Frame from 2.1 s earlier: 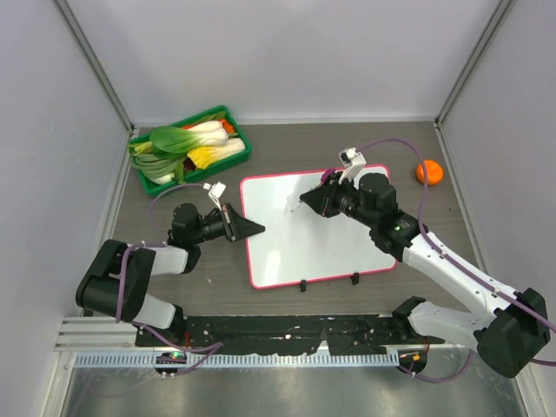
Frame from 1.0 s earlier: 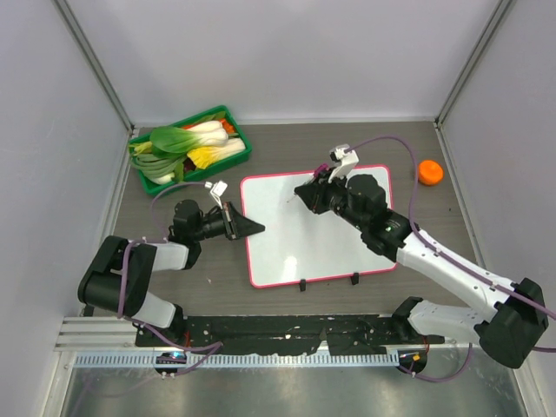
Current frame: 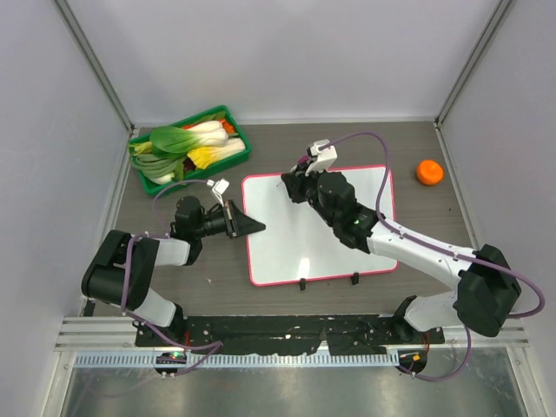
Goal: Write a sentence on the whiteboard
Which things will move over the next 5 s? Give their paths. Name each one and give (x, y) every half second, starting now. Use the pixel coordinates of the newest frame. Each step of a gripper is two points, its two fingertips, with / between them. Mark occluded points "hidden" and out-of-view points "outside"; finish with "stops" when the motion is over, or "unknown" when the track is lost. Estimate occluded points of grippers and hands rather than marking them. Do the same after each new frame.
robot's right gripper: (284, 175)/(287, 175) (283, 175)/(286, 174) (283, 177)/(285, 177) (282, 185)/(285, 184) (282, 187)/(284, 186) (282, 182)/(284, 181) (281, 182)/(284, 181) (284, 180)/(286, 180) (287, 179)/(290, 178) (289, 177)/(291, 176) (291, 174)/(293, 174)

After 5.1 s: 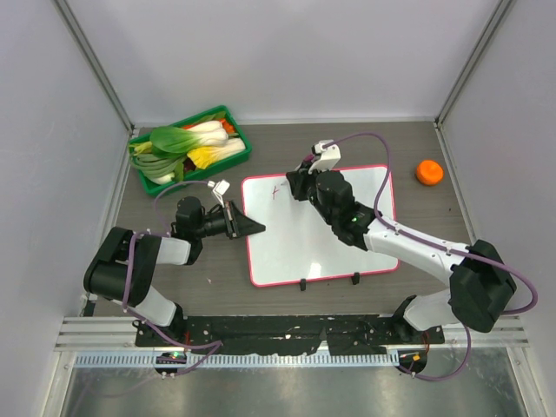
robot's right gripper: (291, 173)/(293, 173) (290, 173)/(292, 173) (289, 178)/(292, 178) (291, 185)/(294, 184) (291, 186)/(293, 186) (296, 177)/(298, 177) (295, 178)/(298, 178) (292, 181)/(294, 181) (293, 184)/(296, 184) (296, 183)/(299, 183) (297, 180)/(300, 180)

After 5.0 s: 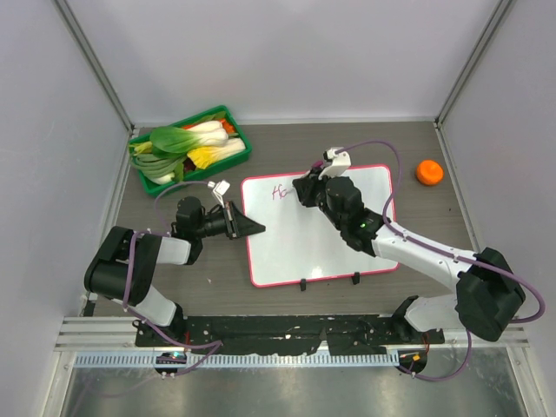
white marker with magenta cap: (304, 177) (303, 174) (302, 175) (305, 178) (307, 180) (308, 174) (308, 173) (308, 176) (309, 183) (310, 190) (314, 183)
robot's right gripper: (297, 181)/(300, 180) (297, 178)/(300, 177) (296, 179)/(299, 178) (297, 182)/(300, 182) (299, 184)/(301, 184) (301, 178)/(303, 178) (301, 177)/(303, 177) (301, 179)/(304, 179) (302, 186)/(304, 185) (302, 196)/(304, 195) (304, 190)/(306, 189)

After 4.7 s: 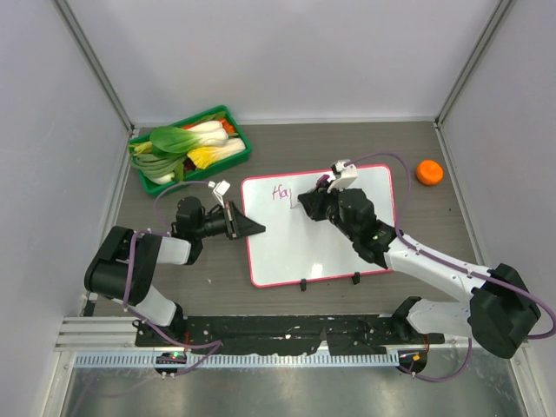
white marker with magenta cap: (310, 192) (315, 177) (313, 174) (311, 173) (313, 174) (317, 175) (318, 175) (321, 173) (320, 173) (319, 174) (320, 180)
robot's right gripper: (301, 196)/(304, 196) (306, 181)/(309, 181) (303, 179)/(305, 179) (302, 177)/(304, 177) (306, 176)/(308, 176) (308, 180)/(310, 180) (305, 182)/(307, 182) (310, 178)/(312, 178) (309, 177)/(312, 177) (310, 176)/(312, 176) (312, 183)/(314, 183)

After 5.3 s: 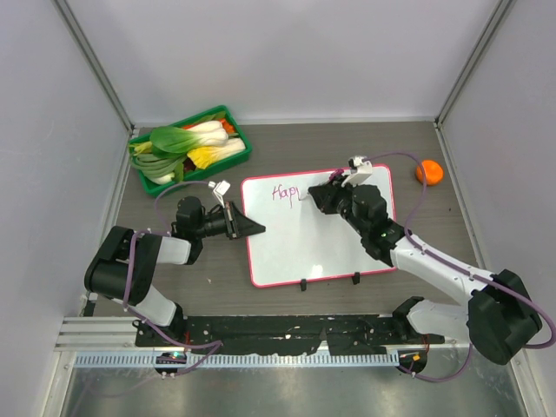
white marker with magenta cap: (321, 185) (322, 181) (321, 171) (319, 171) (322, 172) (324, 175) (330, 178) (326, 177) (322, 175) stops
robot's right gripper: (312, 188)/(314, 188) (311, 191)/(313, 191) (310, 174)/(312, 174) (310, 175)/(312, 175) (313, 175)/(316, 175) (315, 180)/(317, 180) (318, 181)/(320, 182) (323, 173)/(325, 174) (314, 173)/(316, 173) (313, 175)/(316, 175) (312, 178)/(314, 177)

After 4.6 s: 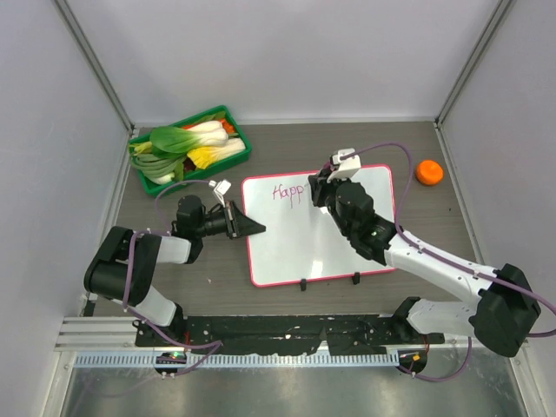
white marker with magenta cap: (318, 175) (319, 173) (321, 173) (321, 176) (322, 179) (326, 168) (326, 168) (327, 169) (329, 171) (330, 173) (329, 176)
robot's right gripper: (312, 177)/(315, 177) (313, 176)/(316, 176) (314, 176)/(317, 176) (314, 180)/(317, 180) (314, 184)/(317, 184) (319, 169)/(322, 169) (316, 171)/(318, 171) (318, 169)/(321, 169) (321, 176)/(323, 176) (321, 177)/(324, 177) (322, 182)/(324, 182)

